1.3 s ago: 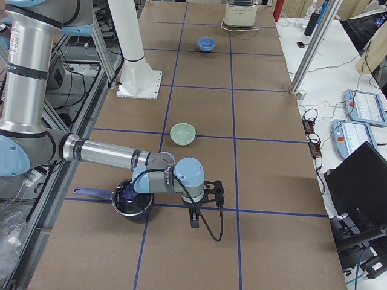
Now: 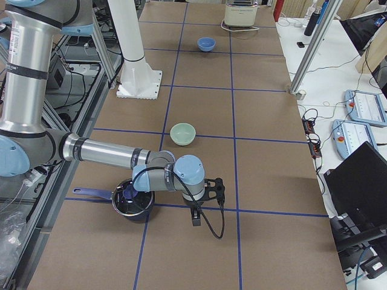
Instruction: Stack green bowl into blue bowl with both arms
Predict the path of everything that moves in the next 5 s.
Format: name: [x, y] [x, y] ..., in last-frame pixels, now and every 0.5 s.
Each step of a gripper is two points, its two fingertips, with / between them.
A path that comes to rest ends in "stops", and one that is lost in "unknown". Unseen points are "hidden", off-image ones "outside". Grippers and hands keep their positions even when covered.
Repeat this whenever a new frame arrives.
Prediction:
blue bowl: [206, 44] [206, 44] [206, 44] [206, 44] [206, 44] [206, 44] [206, 44] [205, 44] [206, 53] [208, 66] [206, 75]
robot's left gripper: outside outside outside [220, 3]/[216, 6] [214, 20]/[212, 24] [211, 28]/[209, 33] [207, 35]/[205, 39] [206, 39]/[206, 40] [208, 41]/[208, 42] [212, 54]/[212, 55] [206, 71]/[206, 72]
robot's right gripper: [196, 198]/[197, 220] [204, 191]/[207, 212] [217, 174]/[222, 194] [219, 168]/[224, 188] [217, 169]/[222, 190] stops

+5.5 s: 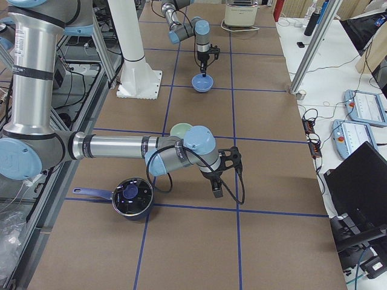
green bowl: [183, 134] [183, 134] [183, 134] [183, 134] [183, 134] [183, 134] [183, 134] [183, 132] [183, 130] [190, 113] [199, 94]
robot's left gripper: [205, 75]/[205, 76] [206, 73]/[205, 77] [217, 46]/[214, 53] [232, 11]/[228, 18] outside outside outside outside outside stops
robot's right gripper: [216, 171]/[220, 192] [217, 169]/[221, 190] [219, 147]/[221, 167] [212, 129]/[212, 146] [201, 128]/[201, 143] [189, 133]/[191, 147] [185, 139]/[186, 147] [184, 142]/[185, 145] [184, 141]/[185, 141] [195, 119]/[195, 120] [208, 84]/[208, 84]

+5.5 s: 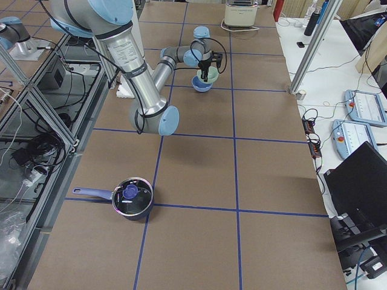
robot's right gripper: [206, 81]/[206, 81] [200, 84]/[200, 85] [199, 87]/[199, 87] [200, 86]/[200, 87] [214, 83]/[213, 90] [237, 97]/[237, 109] [242, 131]/[244, 146] [213, 179]/[213, 198] [197, 193]/[194, 213] stops

